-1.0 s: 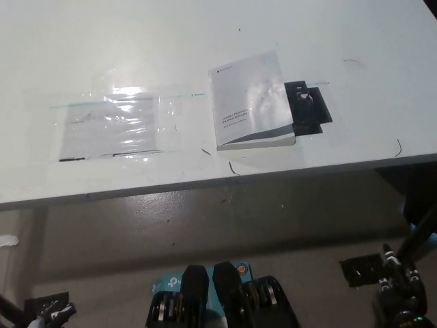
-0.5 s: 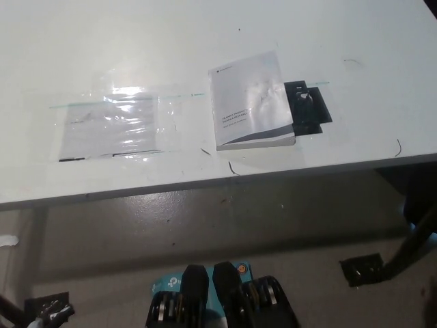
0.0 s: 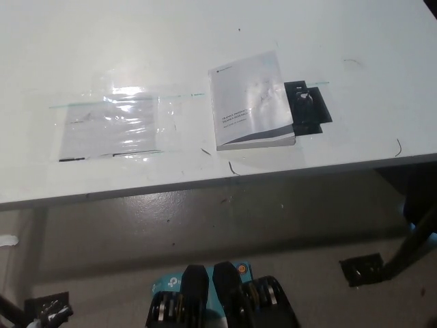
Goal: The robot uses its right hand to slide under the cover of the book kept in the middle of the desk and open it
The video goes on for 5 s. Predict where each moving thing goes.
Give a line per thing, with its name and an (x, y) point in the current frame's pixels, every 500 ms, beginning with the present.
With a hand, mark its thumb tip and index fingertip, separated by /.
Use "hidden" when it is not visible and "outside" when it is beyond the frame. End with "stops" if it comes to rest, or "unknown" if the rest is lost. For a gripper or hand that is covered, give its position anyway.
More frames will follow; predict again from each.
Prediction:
white paperback book: (251, 103) (251, 103) (251, 103) (251, 103) (251, 103) (251, 103) (251, 102) (249, 98) (239, 98) (224, 103) (217, 105)
right robot hand: outside outside (403, 68)/(429, 74) (350, 79)/(376, 83) (323, 82)/(348, 86) (302, 92)/(328, 95) (277, 94)/(300, 89) (247, 94)/(276, 85) (204, 106)/(230, 78) (183, 135)/(199, 93) (174, 160)/(181, 112)
left robot hand: (70, 310)/(54, 305) (70, 316)/(52, 316) (69, 317)/(51, 321) (66, 316)/(48, 324) (61, 315)/(44, 325) (59, 316)/(42, 326) (59, 316)/(42, 326) (56, 312)/(39, 324) (55, 313)/(38, 324) (53, 313)/(37, 325) (51, 313)/(35, 325)

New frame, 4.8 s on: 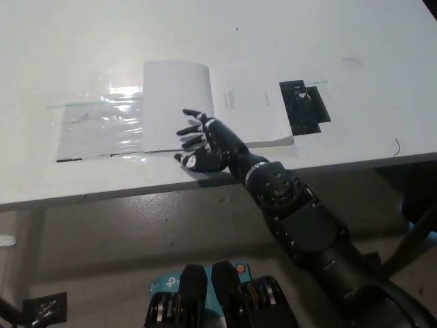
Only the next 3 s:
white paperback book: (216, 106) (217, 103) (223, 98) stops
right robot hand: (176, 156)/(184, 111) (171, 165)/(176, 115) (182, 137)/(197, 85) (275, 71)/(311, 25) outside outside (430, 251)/(436, 266)

